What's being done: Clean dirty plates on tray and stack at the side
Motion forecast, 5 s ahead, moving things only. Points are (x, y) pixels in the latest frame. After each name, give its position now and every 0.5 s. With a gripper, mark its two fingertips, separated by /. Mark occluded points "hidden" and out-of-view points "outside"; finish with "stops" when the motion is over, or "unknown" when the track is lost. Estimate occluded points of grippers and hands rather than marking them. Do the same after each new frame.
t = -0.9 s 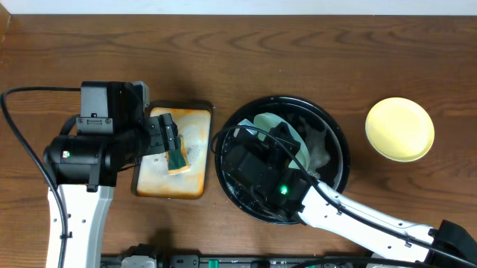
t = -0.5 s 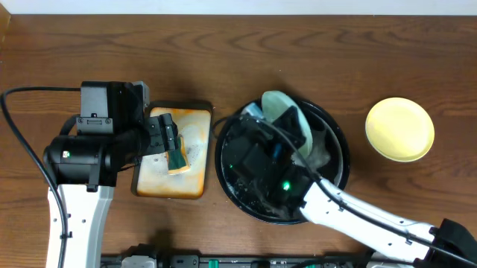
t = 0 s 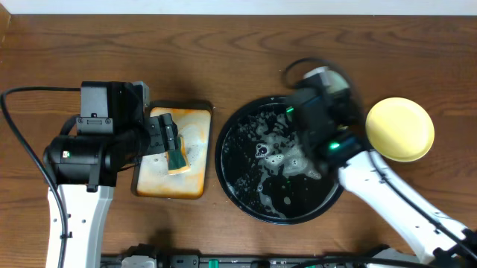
pale green plate: (332, 98) (379, 121) (387, 124) (395, 127) (403, 130) stops
robot's right gripper: (345, 92)/(345, 92) (426, 110)/(426, 110) (422, 117)/(422, 117) (406, 142)/(406, 142) (412, 112)/(416, 114) (324, 124)/(336, 123) (283, 142)/(313, 132) (294, 159)/(325, 146) (336, 160)/(379, 141) (334, 161)/(375, 149) (332, 159)/(373, 148)

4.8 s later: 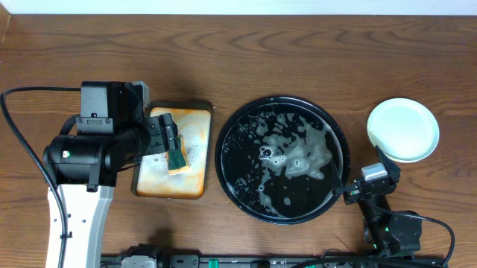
robot's left gripper: (150, 130)/(182, 125) (150, 130)/(182, 125) (150, 130)/(182, 125) (123, 103)/(165, 105) (127, 136)/(166, 139) (132, 149)/(168, 150) (136, 151)/(170, 152) (140, 155)/(172, 155) stops

